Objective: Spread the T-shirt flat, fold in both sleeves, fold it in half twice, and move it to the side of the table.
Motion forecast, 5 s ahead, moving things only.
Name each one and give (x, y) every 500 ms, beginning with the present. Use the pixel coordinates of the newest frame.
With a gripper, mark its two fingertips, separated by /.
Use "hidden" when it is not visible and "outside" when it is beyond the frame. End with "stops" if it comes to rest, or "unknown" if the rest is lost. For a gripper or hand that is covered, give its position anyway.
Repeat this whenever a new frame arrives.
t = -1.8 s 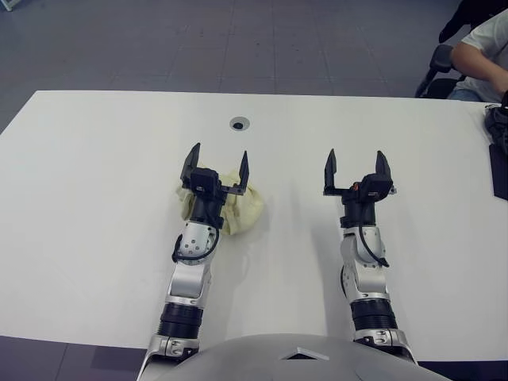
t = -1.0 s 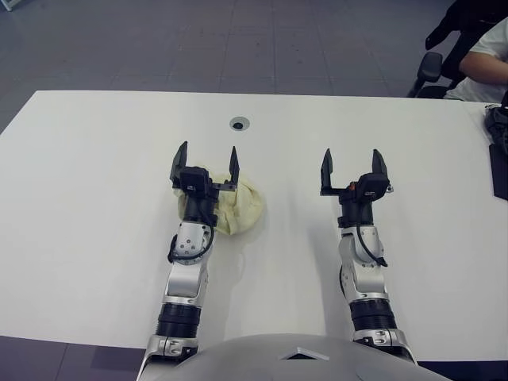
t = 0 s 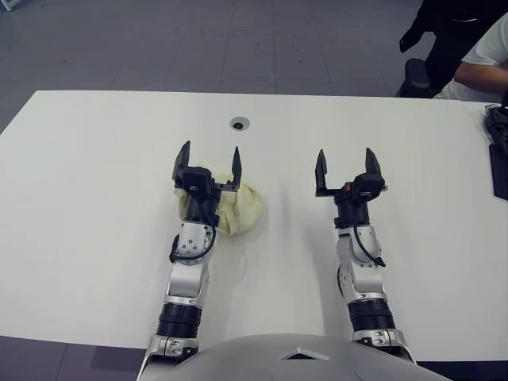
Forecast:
pale yellow T-shirt: (220, 200) (220, 200) (220, 200) (220, 200) (221, 199) (233, 198) (245, 208) (250, 203) (254, 204) (257, 194) (278, 96)
left gripper: (189, 141)/(237, 146) (145, 132)/(198, 129) (112, 125)/(169, 117) (122, 127)/(177, 120) (126, 123)/(181, 118) (105, 66)/(179, 82) (237, 195)/(255, 240) (217, 187)/(239, 224) (219, 192)/(228, 214) (221, 168)/(221, 182) outside
right gripper: (321, 148)/(367, 148) (260, 212)/(287, 189) (214, 257)/(225, 220) (230, 234)/(234, 211) (241, 222)/(239, 208) (284, 188)/(281, 175) (292, 230)/(286, 220) (308, 205)/(304, 193) (305, 206)/(301, 195) (312, 180)/(310, 170) outside

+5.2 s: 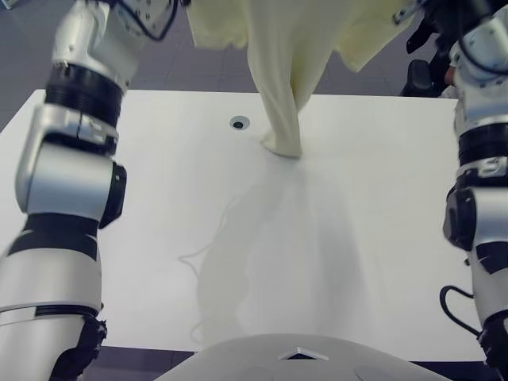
pale yellow T-shirt: (292, 36) (288, 107) (284, 179) (281, 237) (283, 239) (288, 237) (290, 234) (289, 241) (290, 243) (291, 244) (300, 249)
left gripper: outside outside outside (237, 276)/(227, 294) (233, 181)/(232, 214) (253, 144)/(251, 178) (234, 143)/(231, 179) (228, 150)/(225, 187) (218, 140)/(222, 178) (205, 125)/(217, 165) (201, 125)/(216, 166)
right gripper: outside outside outside (313, 286)/(311, 265) (315, 209)/(326, 172) (319, 175)/(329, 137) (331, 167)/(341, 131) (334, 172)/(347, 135) (347, 198)/(358, 159) (364, 229)/(370, 187) (368, 261)/(365, 215)

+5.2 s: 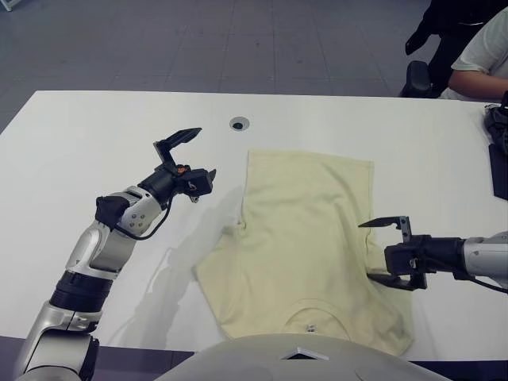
pale yellow T-shirt: (306, 253) (308, 254) (309, 247) (308, 236) stops
left gripper: (202, 128)/(216, 169) (236, 149)/(243, 188) (256, 156)/(257, 194) (247, 143)/(248, 181) (220, 161)/(236, 187) (174, 217)/(214, 213) (193, 237)/(210, 228) (200, 233)/(205, 228) (208, 230)/(212, 228) (224, 224)/(228, 224) (247, 231)/(251, 233)
right gripper: (366, 275)/(358, 226) (363, 221)/(365, 180) (356, 184)/(364, 147) (359, 154)/(380, 116) (372, 120)/(416, 87) (390, 107)/(455, 91) (383, 109)/(448, 92) (377, 113)/(442, 95) (373, 116)/(436, 98) (368, 119)/(430, 101) (364, 123)/(424, 104)

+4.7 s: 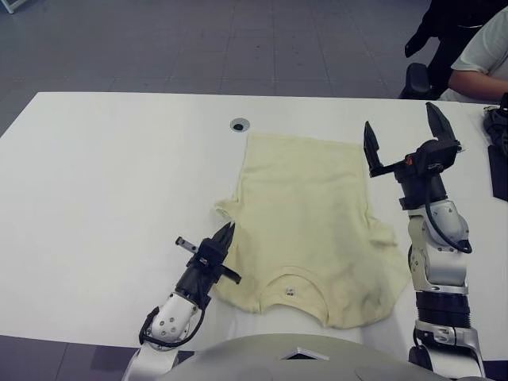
left gripper: (230, 222)/(235, 223) (258, 236)/(261, 239) (274, 239)/(282, 252) (234, 204)/(259, 221) (162, 149)/(209, 163) (123, 118)/(182, 131) (129, 122)/(187, 136) (137, 127)/(194, 142) (149, 134)/(198, 157) (162, 142)/(201, 177) (206, 205)/(215, 241)
right gripper: (367, 121)/(427, 102) (363, 125)/(421, 106) (374, 126)/(433, 110) (388, 164)/(433, 149) (396, 227)/(419, 212) (402, 267)/(411, 256) (405, 268)/(414, 263) (386, 257)/(395, 254) (371, 244)/(382, 234) (369, 233)/(384, 213) (368, 263)/(374, 232)

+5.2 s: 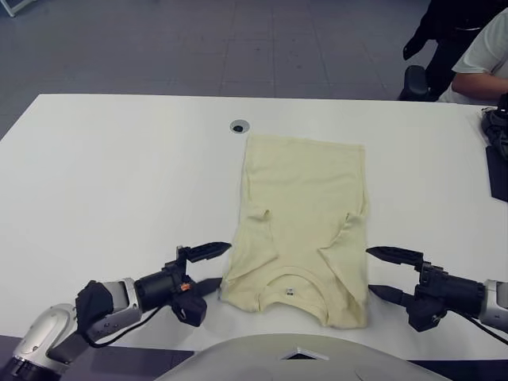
pale yellow T-shirt: (301, 232) (302, 234) (302, 235) (300, 247) (299, 260) (297, 258) (294, 236) (296, 219) (299, 212) (313, 202) (341, 227)
left gripper: (232, 245)/(225, 279) (244, 259)/(237, 289) (239, 275)/(236, 288) (225, 295)/(221, 307) (212, 315)/(207, 326) (211, 287)/(207, 296) (229, 186)/(228, 192) (240, 167)/(240, 173) (214, 137)/(230, 149) (200, 114)/(235, 144) (193, 113)/(235, 150)
right gripper: (367, 287)/(366, 250) (364, 297)/(357, 268) (360, 307)/(350, 293) (373, 306)/(363, 291) (386, 304)/(375, 290) (383, 275)/(372, 261) (355, 203)/(347, 192) (352, 183)/(348, 173) (357, 177)/(370, 165) (342, 177)/(357, 145) (368, 223)/(369, 181)

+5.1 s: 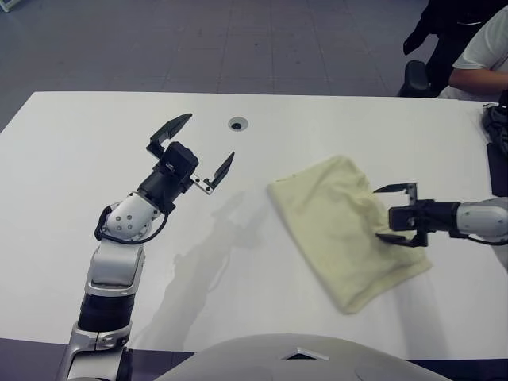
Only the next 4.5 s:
pale yellow T-shirt: (348, 233) (318, 231) (287, 228) (275, 227) (275, 227) (275, 227) (273, 234) (274, 257) (274, 257) (271, 240)
left gripper: (192, 113)/(234, 152) (198, 136)/(231, 176) (204, 158)/(229, 201) (216, 202)/(225, 238) (228, 252)/(222, 274) (226, 266)/(222, 274) (223, 279)/(220, 286) (215, 298)/(209, 309) (213, 253)/(209, 264) (221, 209)/(219, 219)
right gripper: (375, 234)/(373, 191) (347, 231)/(352, 186) (319, 228)/(331, 180) (315, 259)/(319, 214) (325, 300)/(314, 265) (321, 294)/(315, 277) (324, 291)/(320, 283) (348, 291)/(342, 281) (338, 244)/(338, 235) (319, 207)/(320, 200)

